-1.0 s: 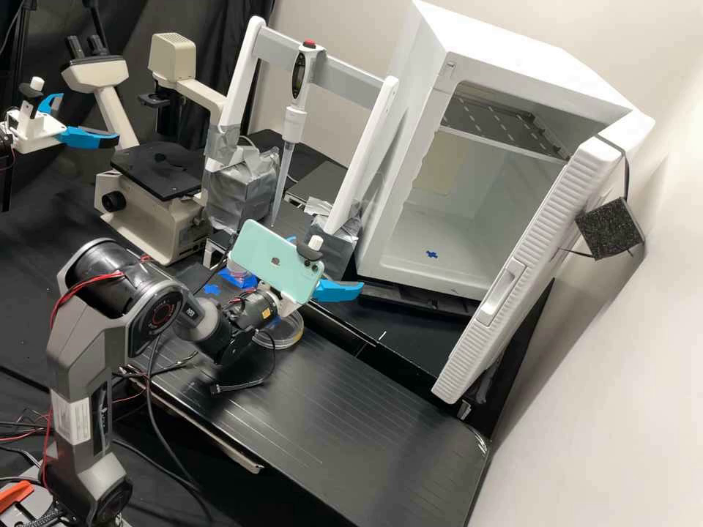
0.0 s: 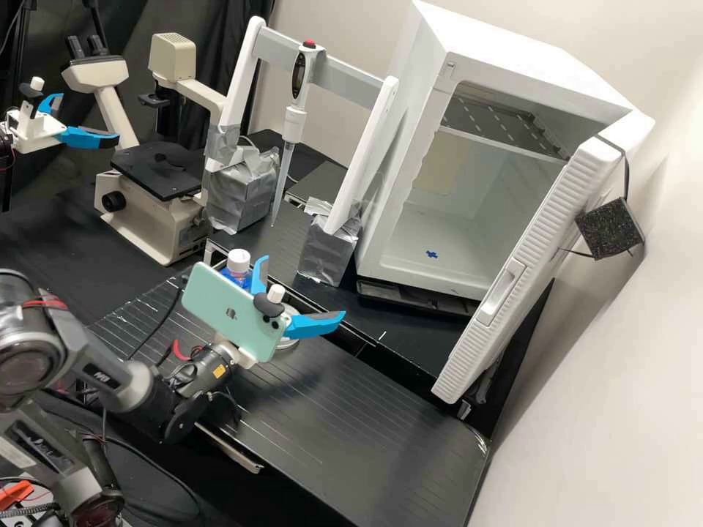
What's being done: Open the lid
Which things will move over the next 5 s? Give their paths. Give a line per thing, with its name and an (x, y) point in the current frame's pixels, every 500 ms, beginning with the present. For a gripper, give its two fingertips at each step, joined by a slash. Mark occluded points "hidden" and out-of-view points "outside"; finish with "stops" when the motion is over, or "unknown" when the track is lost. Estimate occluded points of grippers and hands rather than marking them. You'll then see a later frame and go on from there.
robot's right gripper: (336, 314)/(281, 273) (326, 321)/(268, 283) (318, 332)/(261, 296) (311, 331)/(253, 299) (322, 344)/(266, 308) (322, 341)/(265, 305) (318, 339)/(261, 304) (309, 329)/(273, 306) (310, 329)/(274, 306) (310, 330)/(274, 308) (305, 319)/(268, 296)

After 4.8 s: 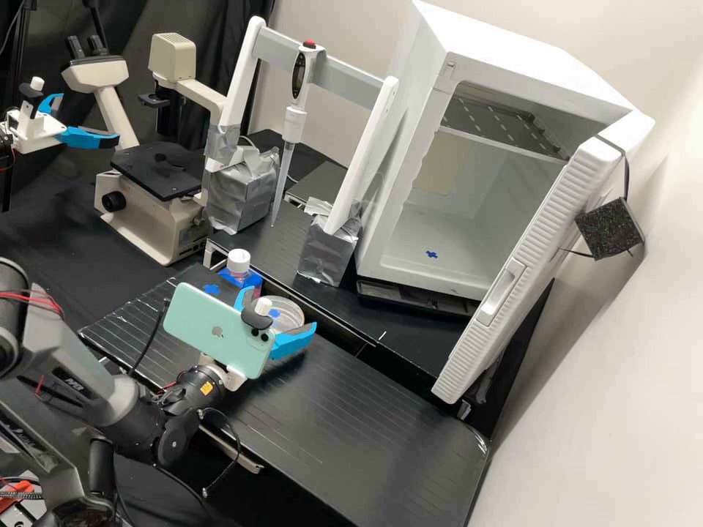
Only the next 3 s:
clear petri dish lid with blue mark: (276, 317) (277, 309) (323, 346) (353, 367) stops
robot's right gripper: (309, 326)/(272, 303) (311, 318)/(274, 295) (365, 378)/(337, 340) (383, 392)/(356, 354) (387, 403)/(344, 345) (385, 399)/(341, 341) (358, 347)/(307, 292)

